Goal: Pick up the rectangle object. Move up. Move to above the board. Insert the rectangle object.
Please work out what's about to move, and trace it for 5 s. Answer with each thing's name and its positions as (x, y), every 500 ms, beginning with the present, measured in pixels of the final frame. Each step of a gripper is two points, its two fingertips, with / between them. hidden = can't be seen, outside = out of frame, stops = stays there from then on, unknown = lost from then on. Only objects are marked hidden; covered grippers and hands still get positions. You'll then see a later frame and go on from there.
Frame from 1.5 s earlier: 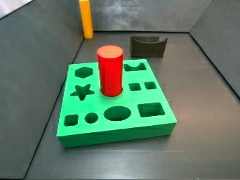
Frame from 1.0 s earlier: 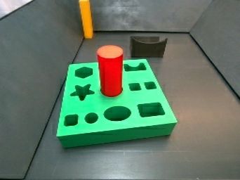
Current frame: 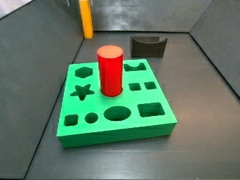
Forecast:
orange rectangular block: (86, 18) (85, 18) (85, 18) (85, 16) (87, 11) (90, 6) (93, 2) (96, 0) (98, 2) (101, 5) (108, 11)
gripper: (91, 6)/(72, 7) (87, 6)/(78, 6) (88, 6)/(79, 6) (88, 3)/(79, 4) outside outside outside outside outside outside outside

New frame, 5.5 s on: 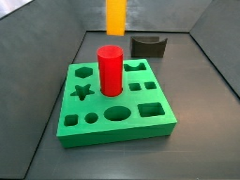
orange rectangular block: (116, 15) (123, 20) (136, 27) (147, 37) (147, 44) (150, 51) (159, 55) (164, 58) (166, 62) (163, 70) (162, 76)
gripper: outside outside outside outside (172, 7)/(141, 2) (167, 29)/(143, 20) (175, 38)/(156, 28) (173, 45)/(161, 34) (176, 49)/(168, 38) (165, 64)/(160, 52) (176, 63)/(164, 53)

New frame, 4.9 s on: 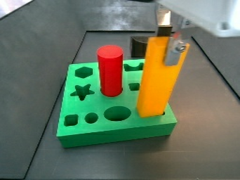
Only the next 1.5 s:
orange rectangular block: (160, 76) (167, 77) (167, 80) (156, 82)
gripper: (172, 64)/(161, 53) (184, 66)/(172, 55) (181, 73)/(172, 62) (159, 76)/(153, 66)

